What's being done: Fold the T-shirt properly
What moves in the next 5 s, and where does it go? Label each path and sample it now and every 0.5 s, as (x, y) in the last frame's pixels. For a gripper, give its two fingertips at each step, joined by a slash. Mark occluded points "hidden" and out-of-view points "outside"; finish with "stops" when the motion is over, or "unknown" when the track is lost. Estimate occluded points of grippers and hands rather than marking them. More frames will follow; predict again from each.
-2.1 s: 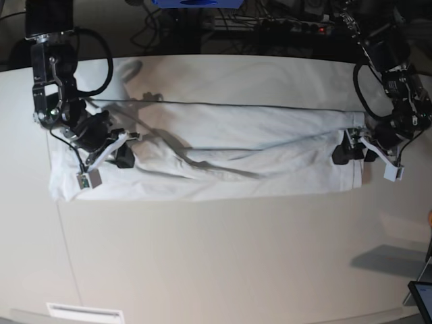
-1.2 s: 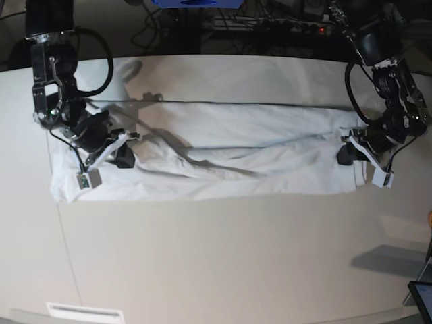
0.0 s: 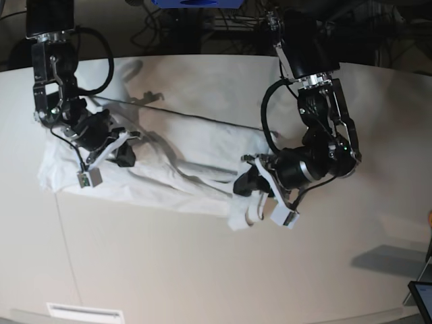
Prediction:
white T-shirt: (157, 158) (149, 159) (149, 159) (149, 159) (149, 159) (149, 159) (149, 159) (149, 159) (149, 159) (148, 158) (144, 158)
robot's left gripper: (240, 185)/(236, 183) (189, 180)/(186, 177) (184, 181)/(181, 178) (177, 175)/(173, 173) (184, 179)/(178, 175) (175, 187)/(160, 175) (247, 203)/(246, 202) (301, 178)/(301, 178) (351, 168)/(351, 168) stops
robot's right gripper: (137, 161)/(136, 161) (136, 161)/(136, 161) (136, 161)/(136, 161) (136, 161)/(136, 161) (135, 156)/(135, 156) (135, 156)/(135, 156) (137, 176)/(137, 176) (194, 173)/(194, 173) (223, 170)/(223, 170) (175, 173)/(175, 173) (165, 167)/(164, 167)

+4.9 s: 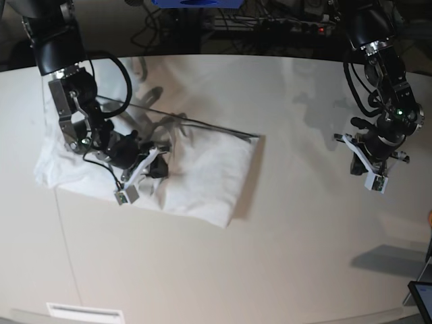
white T-shirt: (147, 158) (132, 160) (132, 160) (132, 159) (135, 158) (148, 156) (155, 155) (155, 155) (159, 154) (170, 154) (180, 153)
robot's left gripper: (352, 167)/(352, 167) (350, 167)/(349, 167) (278, 202)/(278, 202) (227, 213)/(210, 198) (227, 192)/(211, 180) (266, 172)/(250, 159) (298, 173)/(280, 162) (268, 200)/(249, 188) (253, 183)/(236, 171) (263, 171)/(246, 159) (297, 182)/(279, 171)
robot's right gripper: (165, 168)/(165, 168) (157, 177)/(156, 177) (176, 207)/(176, 207) (127, 206)/(126, 206) (76, 194)/(75, 194) (69, 187)/(64, 184) (54, 184)/(46, 178) (59, 178)/(51, 173) stops

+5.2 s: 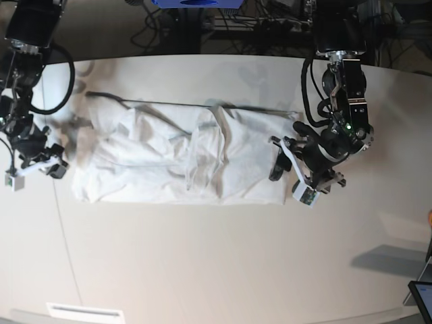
white T-shirt: (184, 153) (184, 153) (184, 153) (184, 153) (184, 153) (184, 153) (184, 153) (182, 151) (176, 149) (171, 151) (161, 157)
robot's left gripper: (293, 184)/(273, 172) (366, 183)/(365, 183) (369, 156)/(368, 155) (349, 151)/(349, 151) (330, 155)/(330, 155) (321, 154)/(320, 154) (299, 163)/(298, 163) (287, 166)/(286, 166) (276, 167)/(276, 167) (267, 162)/(267, 162) (248, 162)/(248, 162)
robot's right gripper: (67, 175)/(59, 170) (78, 174)/(69, 171) (61, 164)/(52, 159) (71, 166)/(56, 150) (81, 163)/(66, 147) (105, 165)/(89, 151) (108, 159)/(92, 143) (117, 150)/(104, 136) (113, 134)/(112, 132) (111, 153)/(110, 151) (118, 161)/(116, 160)

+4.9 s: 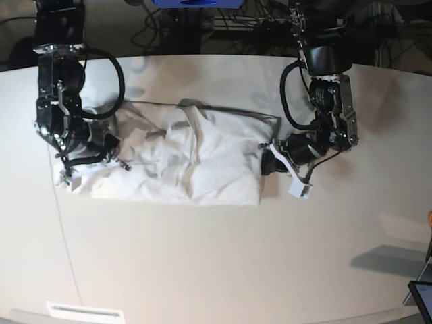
white T-shirt: (167, 153) (153, 161) (151, 162) (154, 164) (158, 164) stops
robot's left gripper: (253, 163)/(253, 163) (229, 159)/(229, 159) (215, 163)/(214, 163) (203, 163)/(202, 163) (200, 164)/(200, 164) (201, 164)/(201, 164) (233, 172)/(233, 172) (244, 168)/(244, 168) stops
robot's right gripper: (120, 155)/(118, 153) (112, 171)/(109, 170) (132, 174)/(129, 173) (154, 172)/(151, 171) (172, 160)/(157, 157) (225, 164)/(197, 161) (212, 191)/(185, 187) (135, 238)/(133, 237) (149, 235)/(146, 235) (164, 207)/(162, 207) (159, 198)/(157, 197)

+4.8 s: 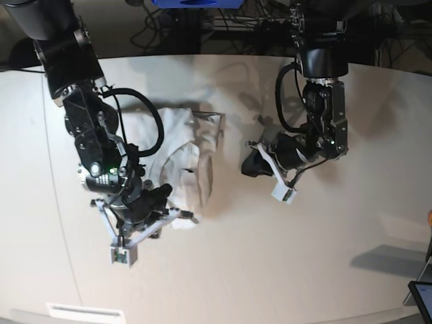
white T-shirt: (159, 164) (159, 162) (159, 161) (159, 161) (159, 161) (159, 161) (159, 161) (159, 161) (159, 161) (149, 167) (137, 184)
robot's left gripper: (244, 165)/(244, 165) (244, 164)/(244, 164) (244, 164)/(244, 164) (235, 158)/(235, 158) (181, 136)/(181, 136) (156, 133)/(156, 133) (188, 144)/(188, 143) (219, 103)/(219, 103) (217, 97)/(217, 97) (207, 131)/(207, 131) (198, 175)/(198, 175)
robot's right gripper: (162, 228)/(160, 227) (131, 172)/(129, 171) (129, 157)/(127, 156) (117, 177)/(115, 176) (54, 174)/(52, 172) (60, 153)/(58, 151) (61, 149)/(60, 148) (61, 149)/(59, 148) (61, 148)/(60, 147) (65, 142)/(64, 141) (126, 131)/(124, 130)

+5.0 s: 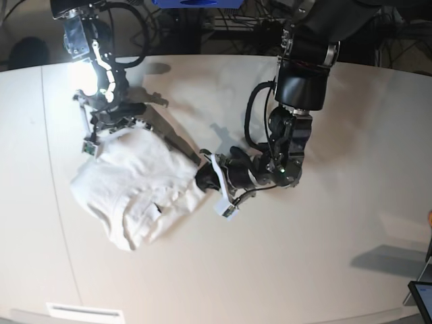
white T-shirt: (137, 184) (130, 178) (130, 176) (130, 176) (130, 176) (134, 182) stops
robot's left gripper: (198, 175)/(198, 175) (180, 198)/(180, 198) (241, 197)/(241, 197) (223, 153)/(223, 153) (184, 154)/(184, 154) (180, 185)/(180, 184) (209, 209)/(209, 209) (178, 191)/(177, 191) (192, 193)/(192, 193) (180, 175)/(180, 175) (178, 158)/(178, 158)
robot's right gripper: (126, 131)/(124, 130) (182, 131)/(180, 131) (119, 124)/(117, 123) (70, 147)/(68, 145) (68, 157)/(67, 155) (89, 153)/(88, 151) (52, 153)/(51, 152) (90, 184)/(88, 183) (109, 188)/(107, 187) (111, 181)/(110, 180) (120, 168)/(119, 167)

